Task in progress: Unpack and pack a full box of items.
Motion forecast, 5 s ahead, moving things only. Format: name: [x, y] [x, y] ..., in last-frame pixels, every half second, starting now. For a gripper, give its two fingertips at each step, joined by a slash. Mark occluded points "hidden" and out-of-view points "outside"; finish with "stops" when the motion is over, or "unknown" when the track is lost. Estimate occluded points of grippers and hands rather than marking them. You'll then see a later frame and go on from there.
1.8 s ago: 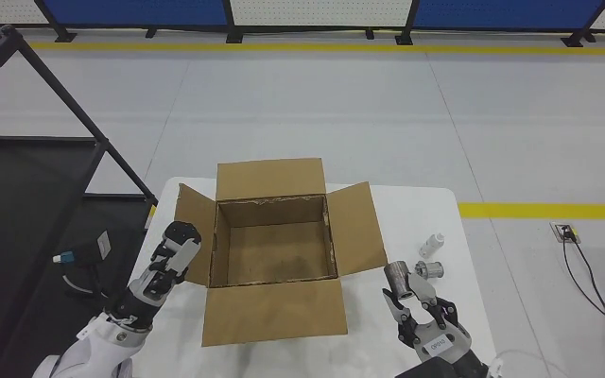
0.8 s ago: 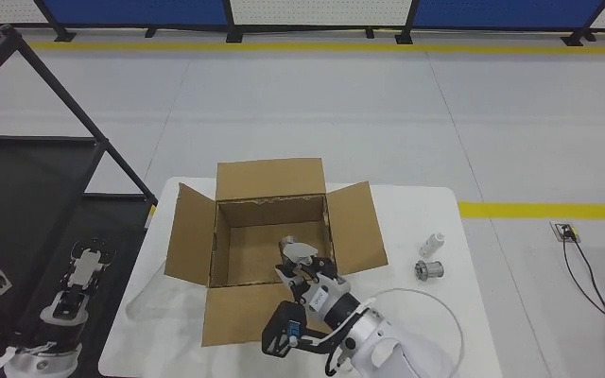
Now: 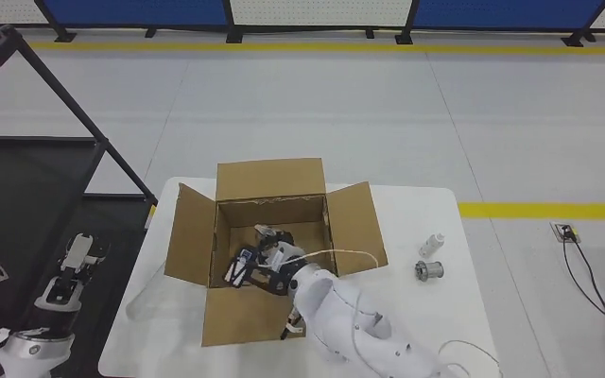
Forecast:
robot's right gripper: [252, 245]/[263, 226] [245, 238]/[255, 219] [251, 230]/[263, 216] [266, 245]/[278, 233] [271, 253]/[283, 242] [261, 261]/[292, 233] [248, 249]/[285, 217] [231, 239]/[270, 203] [230, 238]/[277, 197] [231, 237]/[278, 197] [347, 229]/[420, 212]

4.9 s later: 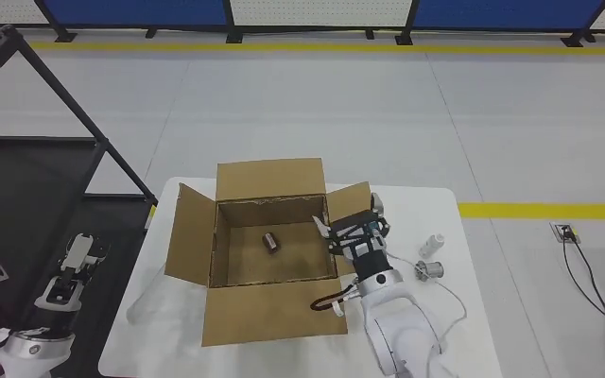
silver flanged metal part: [429, 270] [429, 270] [429, 270] [429, 270] [438, 266] [446, 243] [355, 225] [287, 230] [282, 241] [284, 250] [288, 255]
robot's left gripper: [93, 238]/[84, 239] [93, 238]/[84, 239] [93, 238]/[84, 239] [93, 238]/[84, 239] [93, 238]/[84, 239] [93, 238]/[84, 239] [75, 243]/[62, 241] [58, 254]/[39, 253] stops
robot's right gripper: [310, 220]/[376, 196] [419, 279]/[485, 278] [414, 275]/[463, 275] [413, 268]/[461, 269] [421, 266]/[446, 266] [448, 241]/[476, 243] [327, 229]/[358, 213] [269, 239]/[289, 221] [274, 238]/[293, 221] [283, 259]/[300, 241] [279, 266]/[302, 240]

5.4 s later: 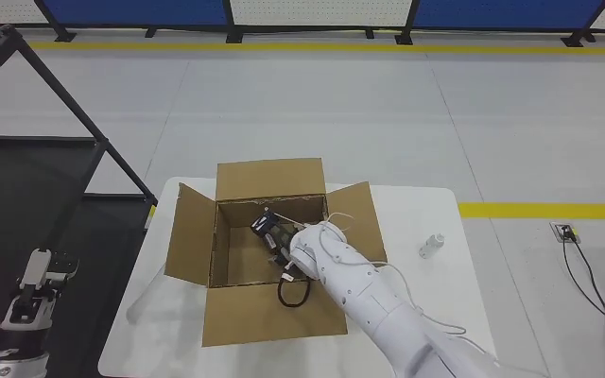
small white-capped bottle: [431, 246] [431, 246] [431, 246] [431, 246] [432, 245] [429, 240] [409, 213] [389, 187] [295, 207] [254, 239] [252, 251]
robot's right gripper: [269, 264]/[302, 228] [254, 257]/[289, 217] [332, 218]/[398, 205] [427, 234]/[491, 256] [417, 238]/[467, 255] [424, 234]/[448, 242] [432, 208]/[443, 211] [378, 174]/[394, 174] [273, 203]/[284, 196] [245, 241]/[253, 233] [242, 252]/[254, 239]

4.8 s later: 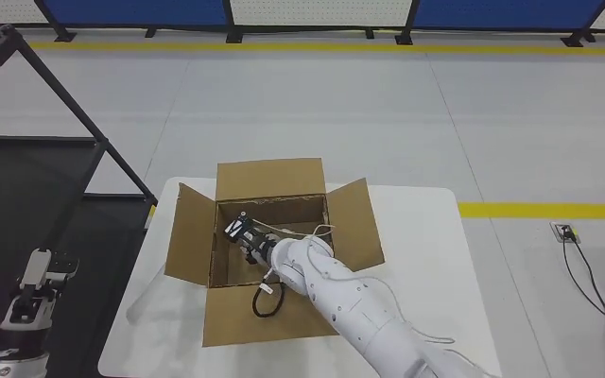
cardboard box: [274, 248] [274, 248] [274, 248] [274, 248] [274, 248] [274, 248] [274, 248] [273, 247] [269, 247] [261, 248] [259, 249]
robot's left gripper: [60, 255]/[40, 253] [60, 255]/[40, 253] [60, 255]/[40, 253] [60, 255]/[40, 253] [60, 255]/[40, 253] [60, 255]/[40, 253] [61, 254]/[41, 252] [63, 254]/[46, 251] [63, 256]/[47, 251] [60, 255]/[48, 245] [76, 248]/[74, 234]
robot's right gripper: [244, 247]/[251, 238] [239, 256]/[256, 236] [225, 248]/[260, 210] [232, 234]/[277, 191] [243, 224]/[291, 185] [372, 187]/[387, 183] [392, 231]/[392, 231] [356, 259]/[357, 259] [335, 265]/[335, 265] [327, 278]/[328, 278] [357, 242]/[361, 240]

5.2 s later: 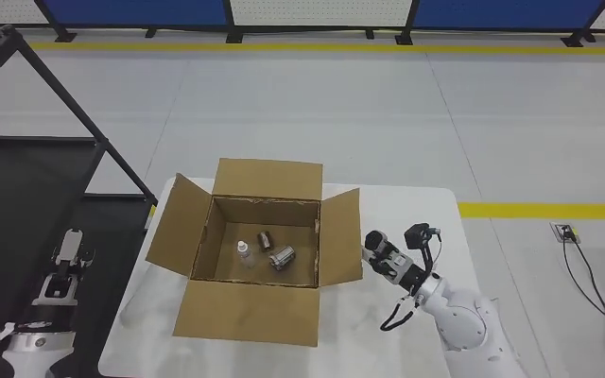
clear tape strip: [139, 290] [139, 290] [150, 274] [172, 255] [190, 249] [184, 260] [181, 265] stops
robot's left gripper: [76, 247]/[74, 233] [108, 241]/[119, 228] [149, 237]/[168, 230] [184, 242]/[208, 239] [214, 248]/[244, 248] [216, 250]/[245, 250] [226, 254]/[259, 255] [222, 257]/[256, 257] [224, 258]/[257, 258] [167, 228]/[180, 219] [107, 268]/[95, 246]
robot's right gripper: [352, 248]/[369, 236] [371, 244]/[389, 230] [361, 255]/[366, 239] [340, 259]/[342, 236] [309, 252]/[312, 232] [303, 248]/[308, 233] [277, 253]/[291, 239] [267, 266]/[289, 241] [269, 257]/[287, 232] [268, 251]/[285, 227] [271, 249]/[286, 225]

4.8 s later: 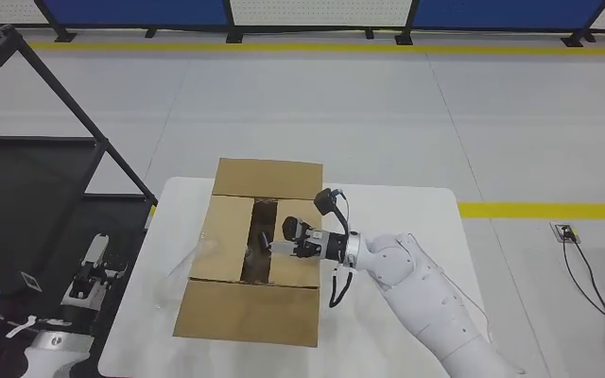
clear tape strip: [181, 266] [181, 266] [181, 266] [181, 265] [177, 259] [169, 252] [161, 245] [151, 235] [152, 237] [157, 237] [162, 236]
robot's left gripper: [114, 258]/[101, 236] [114, 275]/[108, 250] [159, 293]/[155, 254] [179, 286]/[173, 243] [176, 266]/[167, 236] [161, 253]/[161, 253] [145, 241]/[145, 240] [134, 231]/[134, 230] [134, 236]/[133, 235] [146, 260]/[139, 227] [146, 265]/[141, 231]
robot's right gripper: [271, 250]/[286, 226] [268, 255]/[284, 231] [270, 265]/[288, 237] [273, 270]/[292, 240] [272, 271]/[292, 241] [271, 269]/[292, 240] [272, 268]/[292, 240] [274, 270]/[294, 242] [274, 270]/[294, 243] [274, 269]/[294, 242] [248, 262]/[271, 237]

